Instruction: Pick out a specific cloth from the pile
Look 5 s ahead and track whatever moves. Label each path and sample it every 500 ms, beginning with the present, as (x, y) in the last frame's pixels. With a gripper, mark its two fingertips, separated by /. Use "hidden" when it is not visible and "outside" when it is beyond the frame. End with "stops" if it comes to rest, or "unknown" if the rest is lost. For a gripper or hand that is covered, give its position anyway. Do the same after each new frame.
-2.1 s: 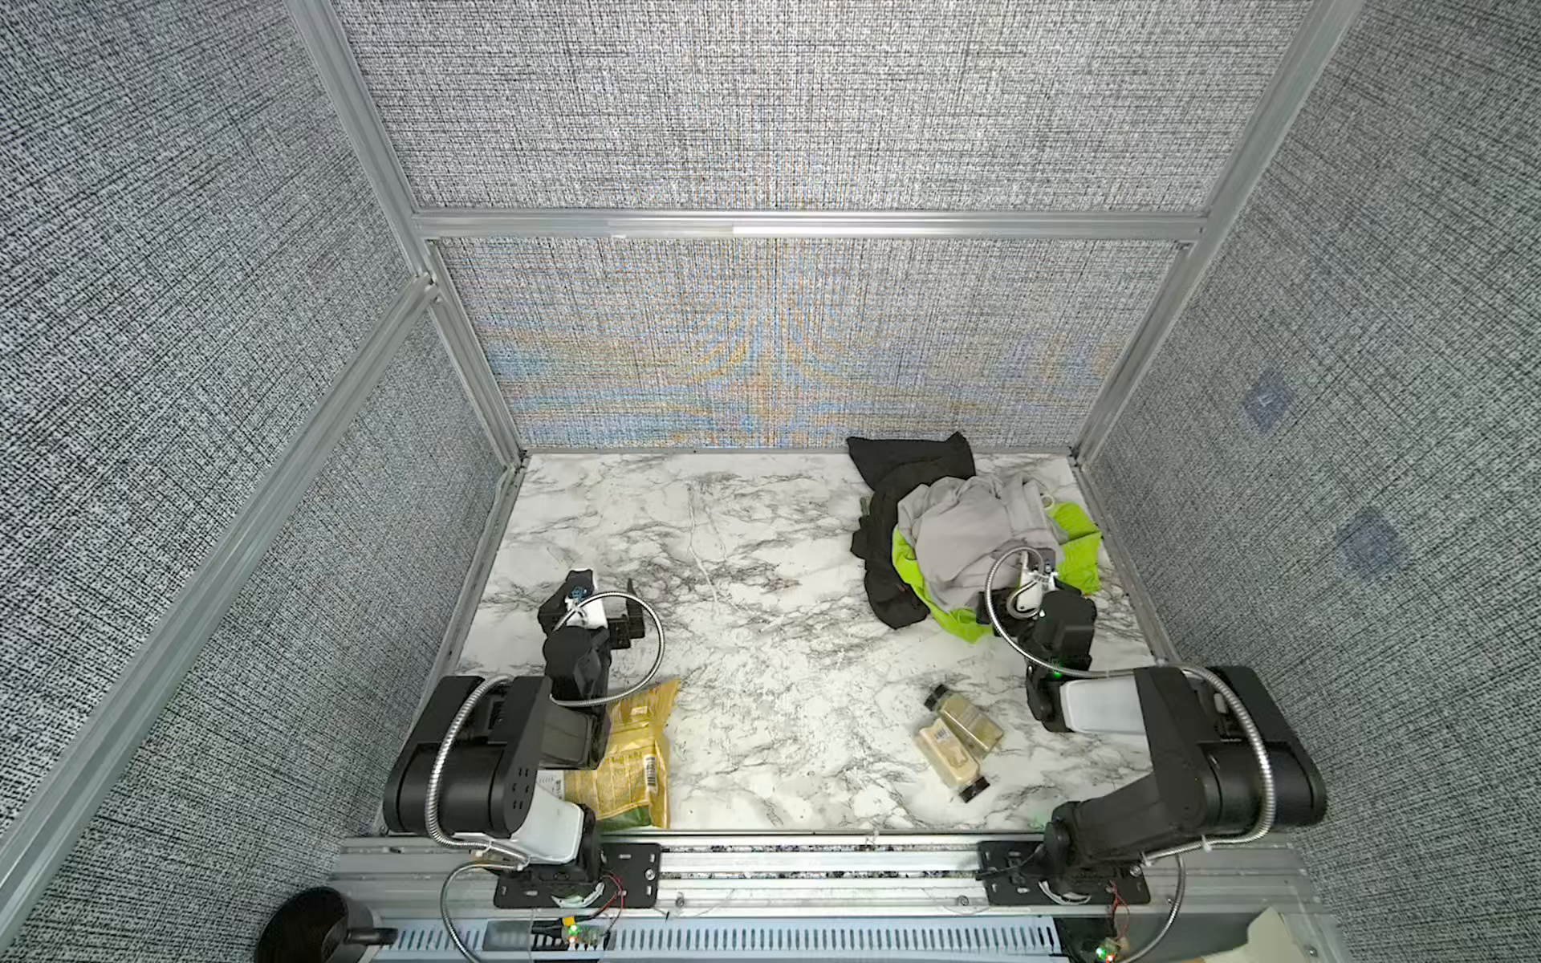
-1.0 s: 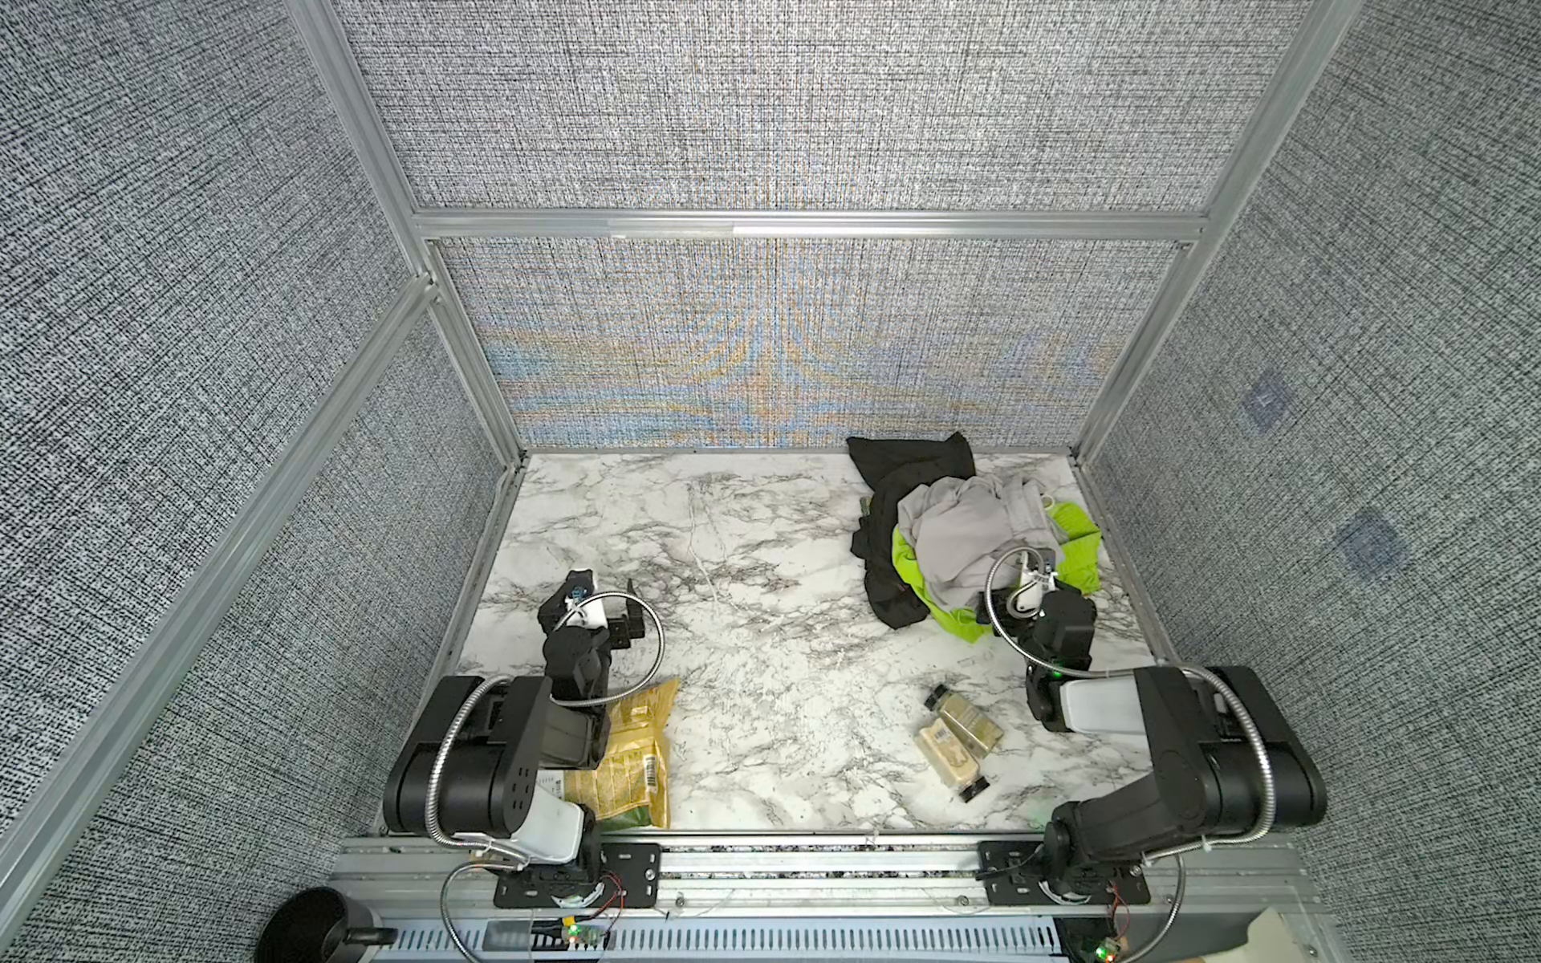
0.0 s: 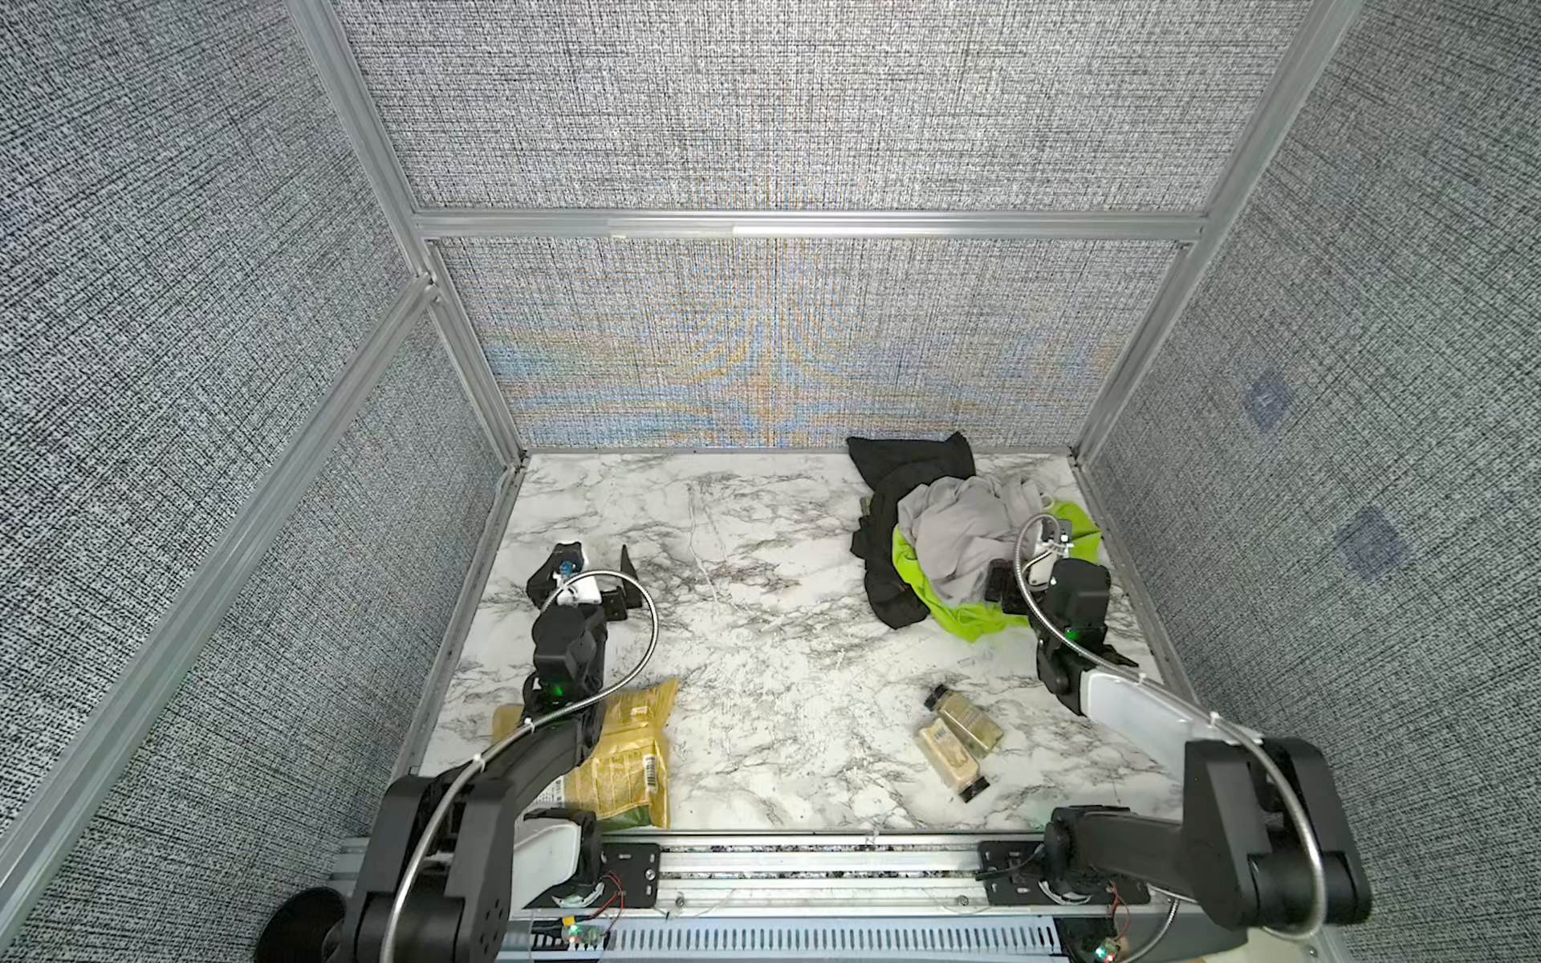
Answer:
robot's left gripper: (557, 550)/(622, 545) (622, 460)/(683, 462) (696, 467)/(743, 486) (710, 477)/(752, 500) (716, 479)/(758, 503) (717, 480)/(760, 504) stops
robot's right gripper: (994, 556)/(1058, 560) (1004, 560)/(1069, 571) (989, 525)/(1050, 539) (999, 543)/(1050, 561) (1005, 559)/(1042, 581) (981, 537)/(992, 544) (1008, 455)/(1012, 457) (989, 489)/(994, 491) (1001, 501)/(1027, 516) (1038, 567)/(1066, 589) (1015, 583)/(1038, 607)

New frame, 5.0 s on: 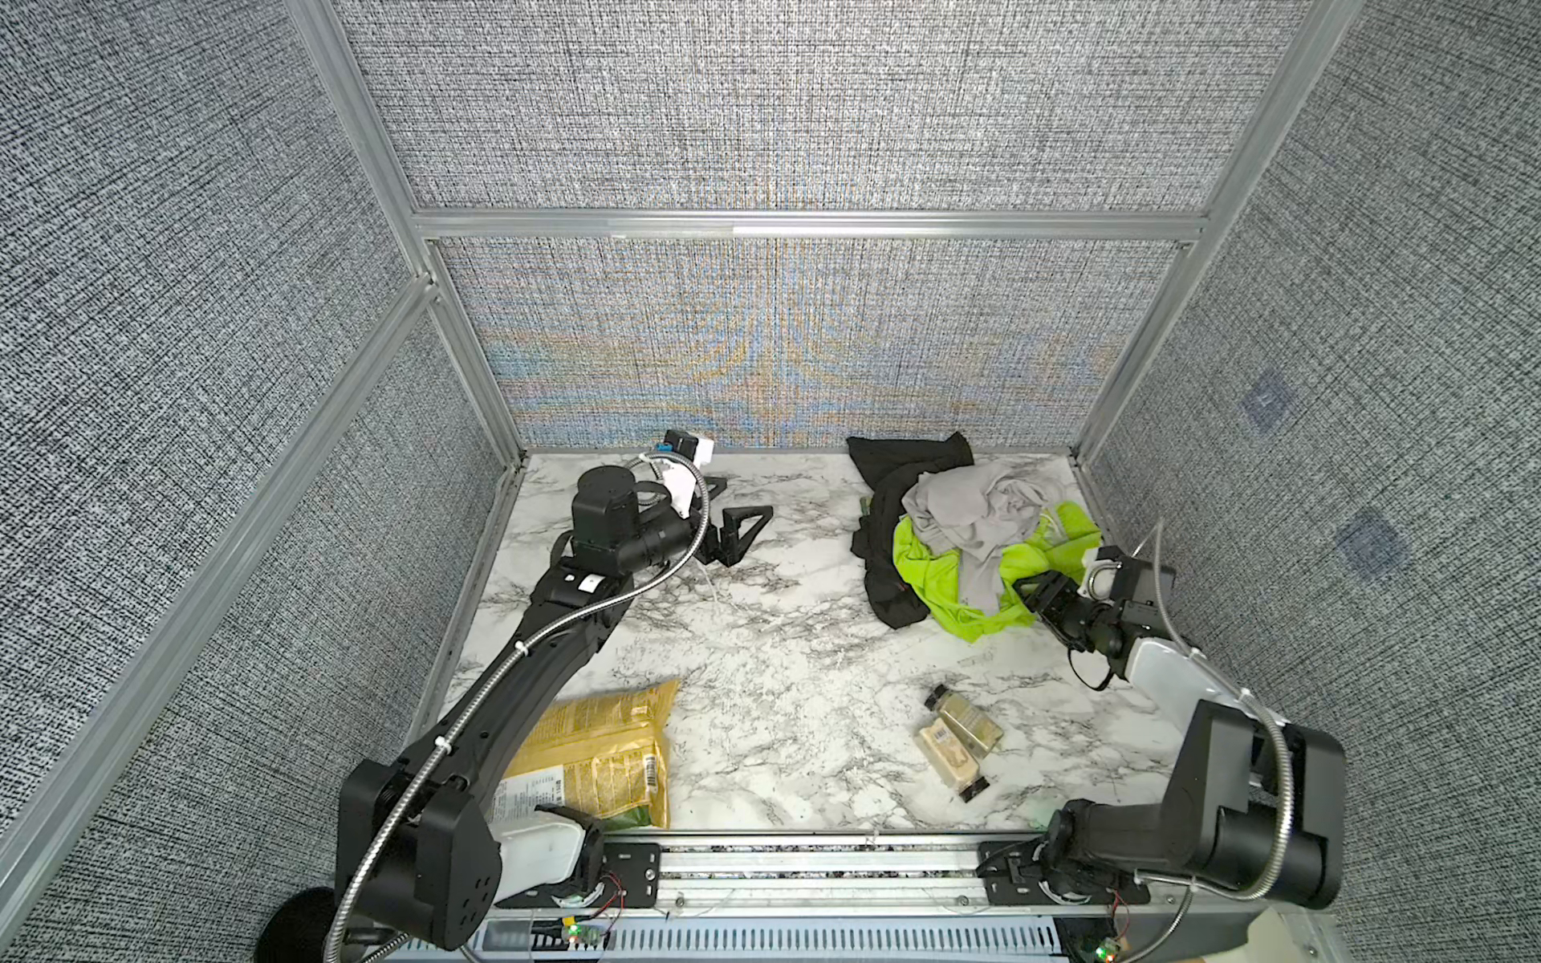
neon green cloth: (992, 566) (992, 566) (996, 571) (1012, 584) (1036, 579) (1061, 561) (1082, 489) (1085, 410) (980, 370) (880, 408) (789, 463)
gray cloth: (980, 515) (980, 515) (984, 512) (994, 511) (996, 514) (1002, 518) (1006, 524) (1009, 531) stops
robot's left gripper: (728, 481)/(771, 509) (726, 482)/(769, 510) (731, 486)/(773, 512) (735, 487)/(777, 514) (744, 493)/(786, 518) (746, 494)/(788, 519) (748, 494)/(790, 520) (749, 494)/(790, 520) (737, 487)/(781, 514) (666, 462)/(710, 486) (641, 457)/(684, 482)
robot's right gripper: (1015, 583)/(1038, 607) (1032, 591)/(1035, 593) (1064, 577)/(1066, 578) (1112, 532)/(1114, 534) (1141, 481)/(1144, 483) (1175, 438)/(1178, 440) (1248, 324)/(1250, 326) (1231, 191)/(1232, 192) (1110, 126)/(1111, 126) (908, 175)/(909, 175) (830, 270)/(832, 270)

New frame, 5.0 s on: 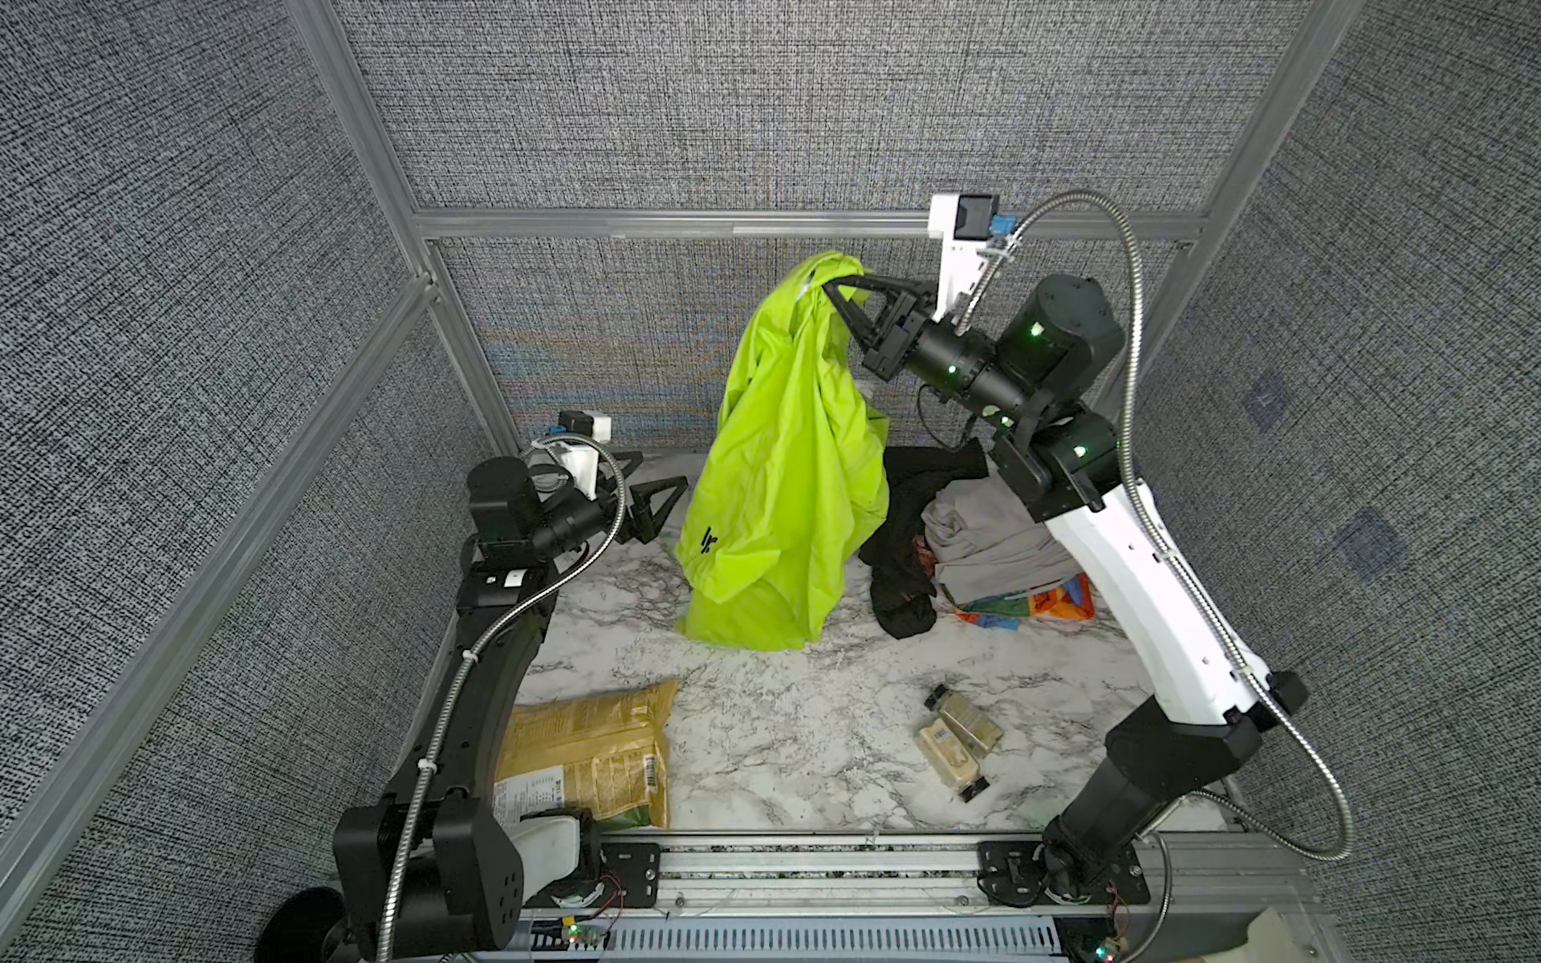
neon green cloth: (783, 467) (786, 502) (772, 543) (765, 571) (758, 573) (741, 575) (717, 575) stops
robot's left gripper: (642, 457)/(684, 483) (651, 460)/(689, 487) (641, 457)/(683, 482) (648, 459)/(688, 483) (659, 461)/(697, 486) (662, 463)/(700, 486) (664, 463)/(702, 487) (667, 464)/(705, 486) (675, 470)/(720, 488) (683, 547)/(735, 548) (697, 561)/(743, 560)
robot's right gripper: (830, 276)/(832, 275) (791, 352)/(793, 351) (768, 460)/(770, 460) (790, 533)/(792, 533) (798, 558)/(816, 558) (763, 575)/(782, 574) (751, 562)/(776, 560) (791, 565)/(820, 558) (861, 574)/(893, 565) (872, 605)/(922, 582) (880, 613)/(930, 589)

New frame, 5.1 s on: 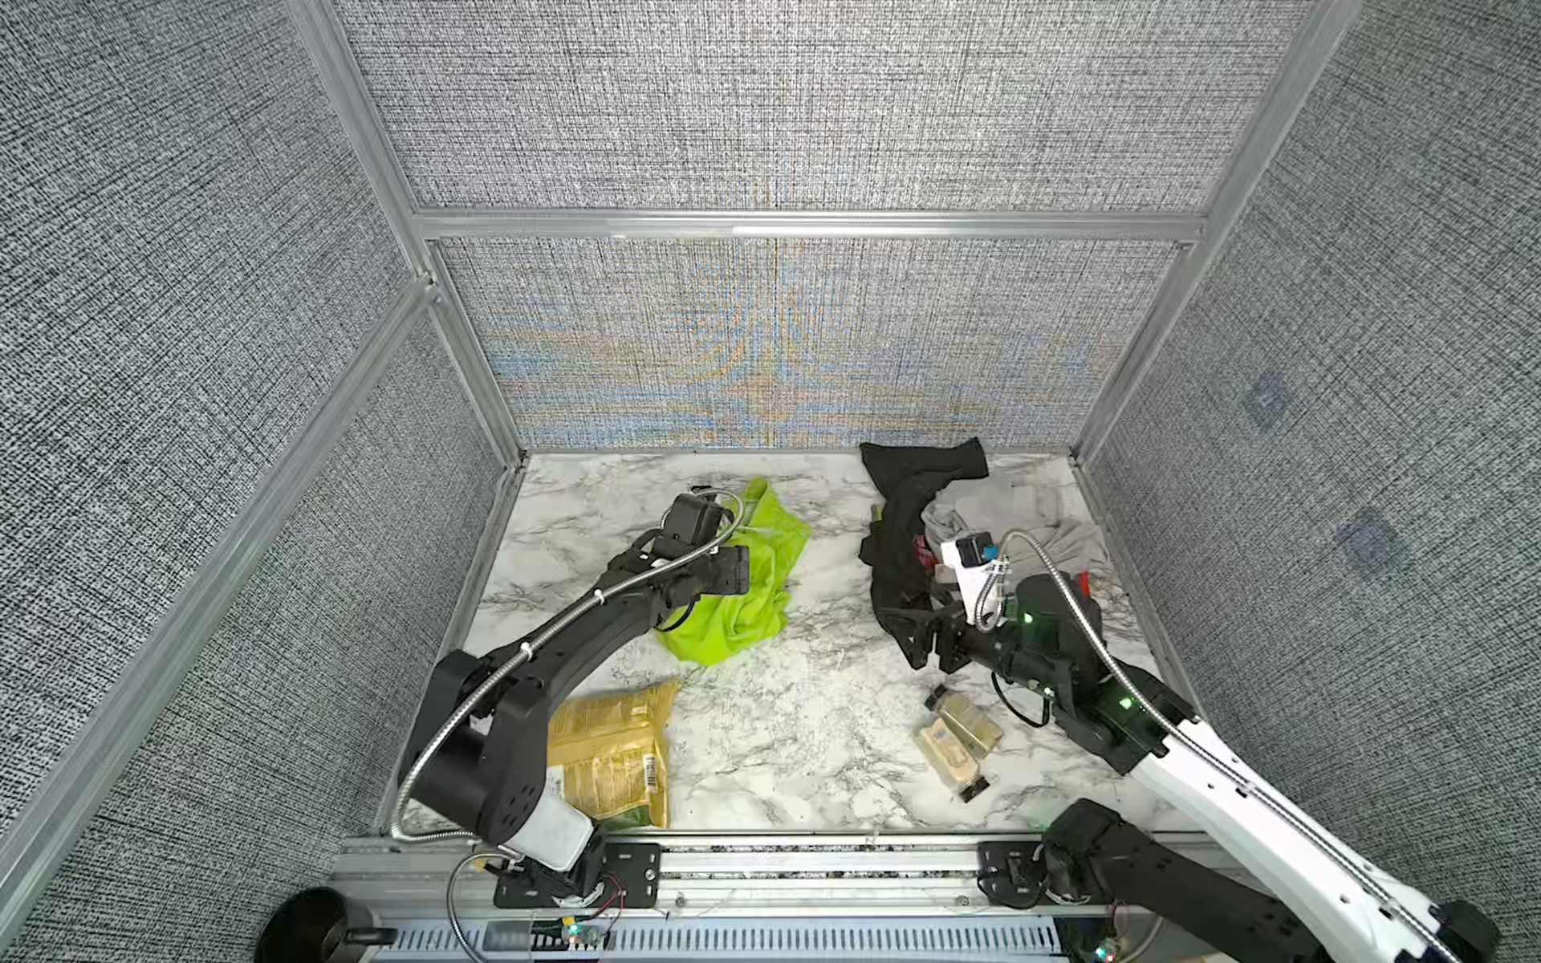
robot's left gripper: (699, 560)/(745, 560) (708, 578)/(756, 577) (700, 571)/(747, 566) (684, 558)/(735, 553) (689, 597)/(738, 593) (691, 582)/(740, 577) (680, 566)/(732, 563) (634, 583)/(695, 580) (585, 606)/(647, 595) (552, 608)/(615, 595) (555, 598)/(617, 588)
robot's right gripper: (881, 613)/(931, 590) (886, 612)/(938, 590) (892, 618)/(944, 597) (895, 618)/(948, 597) (891, 618)/(943, 598) (886, 622)/(936, 600) (890, 616)/(940, 593) (905, 623)/(958, 597) (924, 618)/(983, 598) (931, 615)/(994, 602) (943, 607)/(1009, 605)

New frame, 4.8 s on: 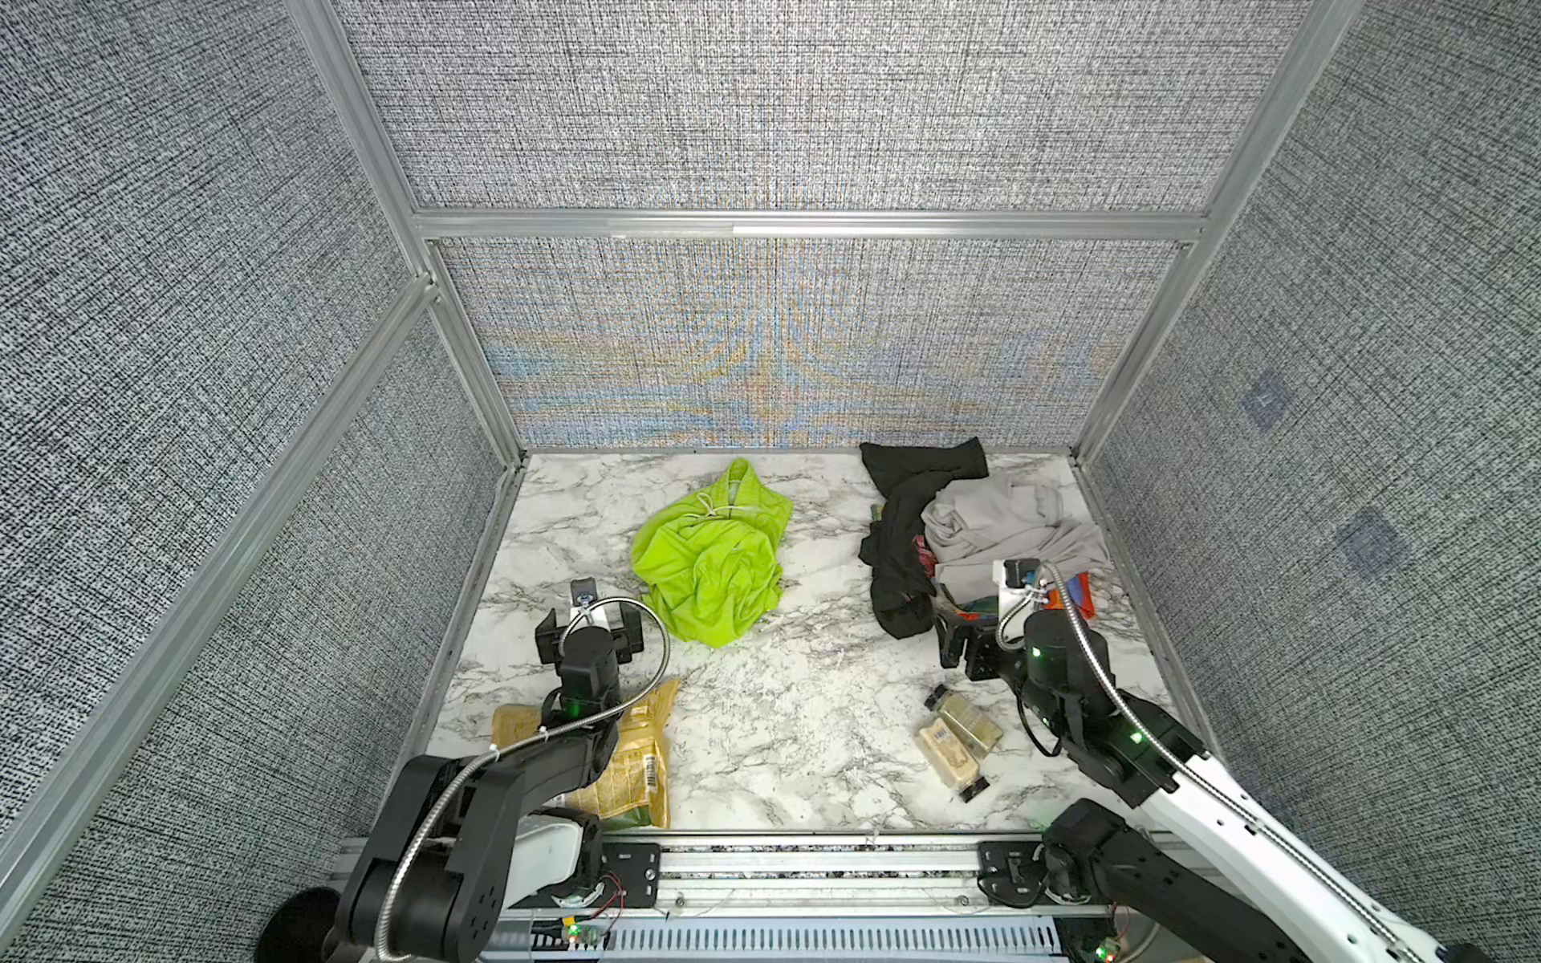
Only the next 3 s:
robot's right gripper: (935, 612)/(999, 605) (969, 604)/(1037, 608) (994, 596)/(1062, 605) (1000, 586)/(1066, 595) (1002, 585)/(1067, 594) (994, 587)/(1057, 593) (995, 577)/(1058, 583)

